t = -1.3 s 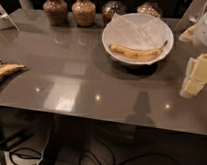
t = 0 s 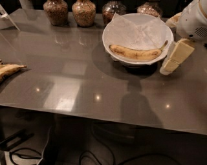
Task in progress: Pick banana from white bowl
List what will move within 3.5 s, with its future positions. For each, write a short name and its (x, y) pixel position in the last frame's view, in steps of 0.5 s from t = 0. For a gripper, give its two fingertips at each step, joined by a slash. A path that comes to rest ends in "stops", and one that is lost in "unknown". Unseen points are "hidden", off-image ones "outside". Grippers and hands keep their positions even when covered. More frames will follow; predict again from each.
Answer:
spotted yellow banana: (138, 53) (138, 53) (138, 53) (138, 53) (138, 53) (139, 53) (143, 52) (150, 49)
robot gripper: (164, 73)/(167, 24) (152, 63)/(157, 20) (139, 53)/(147, 17) (132, 57)/(139, 27) (129, 61)/(134, 36) (132, 60)/(135, 45) (139, 58)/(140, 48) (146, 56)/(146, 45)

